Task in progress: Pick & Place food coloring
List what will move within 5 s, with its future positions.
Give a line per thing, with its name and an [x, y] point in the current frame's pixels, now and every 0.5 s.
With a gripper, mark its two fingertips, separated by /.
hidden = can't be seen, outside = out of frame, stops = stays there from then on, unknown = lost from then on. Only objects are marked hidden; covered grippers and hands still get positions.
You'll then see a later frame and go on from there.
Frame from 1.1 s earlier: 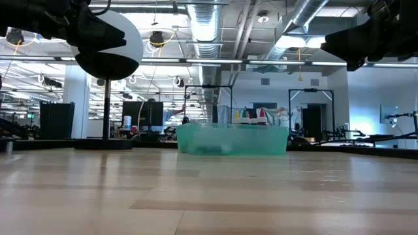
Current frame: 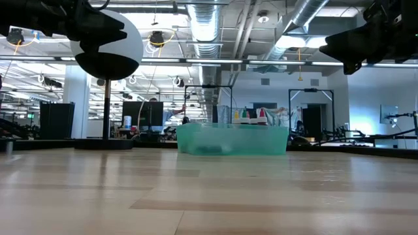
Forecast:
robot's left gripper: [127, 35]/[124, 27] [129, 28]/[121, 22] [119, 22]/[109, 15] [106, 37]/[96, 32] [108, 54]/[100, 50] [99, 40]/[86, 36] [107, 54]/[99, 49] stops
robot's right gripper: [325, 42]/[319, 49] [328, 44]/[321, 51] [323, 54]/[317, 59] [326, 49]/[320, 54] [325, 61]/[319, 65] stops

